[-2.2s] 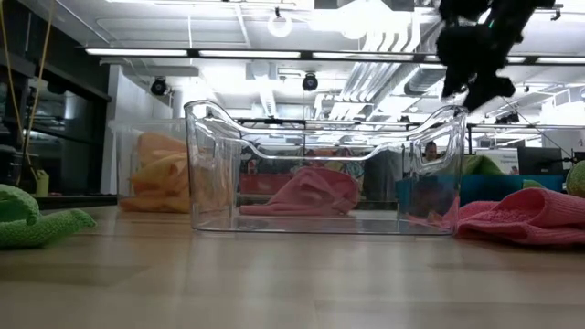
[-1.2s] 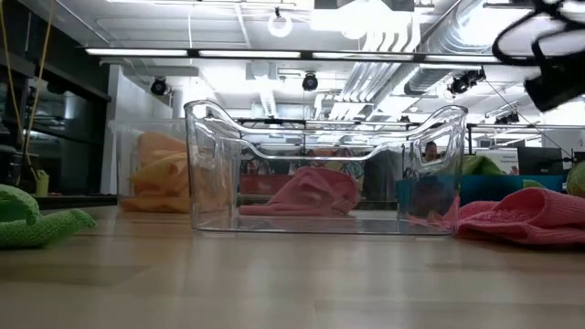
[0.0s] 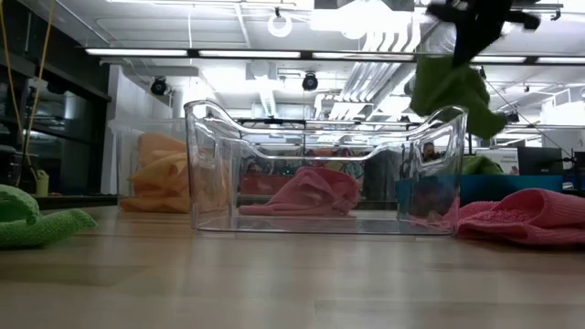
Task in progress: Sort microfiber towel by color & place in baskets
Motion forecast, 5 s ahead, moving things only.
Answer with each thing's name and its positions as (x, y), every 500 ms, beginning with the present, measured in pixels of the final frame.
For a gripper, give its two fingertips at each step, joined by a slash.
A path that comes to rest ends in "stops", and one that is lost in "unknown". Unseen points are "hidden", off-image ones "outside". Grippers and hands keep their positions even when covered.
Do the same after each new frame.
green microfiber towel: (453, 96) (455, 161) (460, 173) stops
green microfiber towel: (33, 220) (33, 220) (33, 220) (32, 220) (31, 219) (29, 218) (64, 139) (287, 40) (362, 85) (411, 112) (437, 123)
robot's left gripper: outside outside outside (237, 0)/outside (63, 92)/outside outside outside outside (363, 58)/(363, 58) (402, 68)/(402, 68) (440, 84)/(440, 84)
robot's right gripper: (456, 67)/(457, 67) (473, 170)/(473, 170) (468, 157)/(483, 156) (429, 82)/(456, 91) (428, 73)/(454, 84) (430, 73)/(448, 83) (418, 54)/(434, 67) (394, 5)/(407, 28) outside (408, 35)/(432, 50) (432, 85)/(451, 86)

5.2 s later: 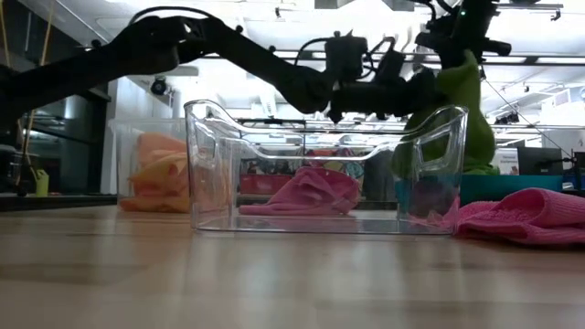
green microfiber towel: (447, 128) (452, 136) (448, 146) (450, 156) (452, 169) (464, 173) (475, 173) stops
robot's left gripper: (442, 98)/(445, 97) (432, 95)/(446, 88) (409, 118)/(421, 109) (404, 121)/(414, 107) (325, 64)/(332, 49) outside outside outside outside outside outside
robot's right gripper: (445, 90)/(449, 90) (439, 67)/(439, 67) (439, 101)/(439, 101) (435, 100)/(435, 100) (415, 127)/(415, 127) (432, 162)/(432, 162) (475, 180)/(475, 180) (454, 204)/(454, 204) (428, 144)/(433, 144) (491, 117)/(513, 124) (489, 184)/(493, 185)

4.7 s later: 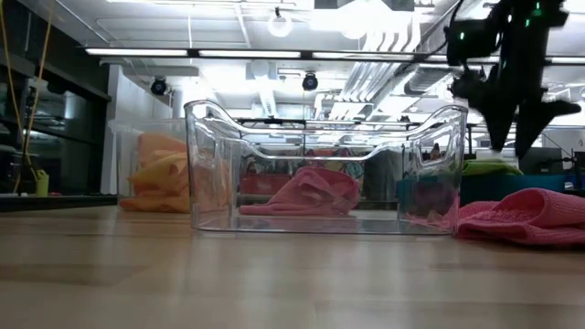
pink microfiber towel: (523, 218) (523, 218) (523, 218) (523, 218) (536, 215) (548, 211) (509, 144) (396, 120) (350, 154) (342, 175) (336, 192)
robot's left gripper: outside outside outside outside outside outside outside outside outside (284, 3)/outside (295, 129)/(304, 125)
robot's right gripper: (498, 151)/(518, 155) (466, 168)/(468, 168) (473, 192)/(478, 192) (451, 92)/(475, 109) (494, 172)/(521, 184) (516, 243)/(527, 239) (536, 118)/(536, 118) (371, 30)/(371, 30) (345, 105)/(349, 114) outside/(354, 41) outside/(385, 2)

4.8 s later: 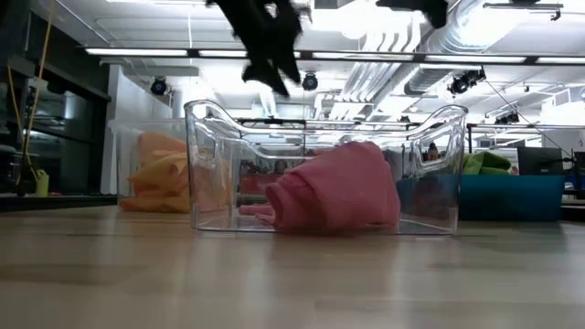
pink microfiber towel: (336, 192) (336, 192) (336, 192) (336, 192) (336, 192) (335, 200) (333, 206) stops
pink microfiber towel: (309, 195) (309, 195) (306, 195) (323, 78) (305, 78) (306, 148) (315, 172) (315, 167) stops
robot's left gripper: (287, 88)/(298, 75) (301, 175)/(310, 174) (295, 199)/(299, 202) (310, 31)/(310, 31) outside (294, 126)/(294, 126) (302, 162)/(304, 152) (284, 59)/(288, 36) outside (184, 34)/(184, 34) (170, 56)/(170, 56)
robot's right gripper: outside/(375, 5) outside/(379, 12) outside/(374, 19) outside outside outside outside outside/(419, 2) outside outside outside

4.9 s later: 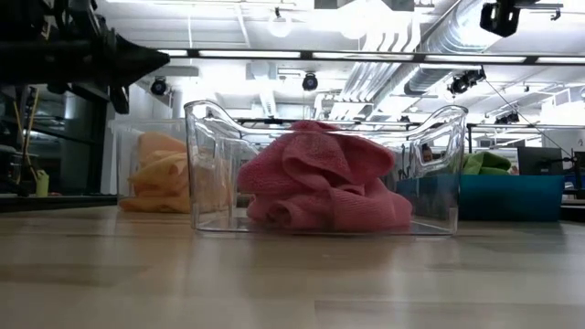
robot's left gripper: (172, 61)/(172, 61) (170, 59)/(170, 59) (163, 59)/(163, 59) (156, 86)/(156, 86) (156, 84)/(156, 84) (156, 84)/(156, 84) (150, 77)/(150, 77) (144, 72)/(144, 72) stops
robot's right gripper: outside outside (498, 17)/(498, 17) (480, 40)/(480, 40) (471, 75)/(471, 75) stops

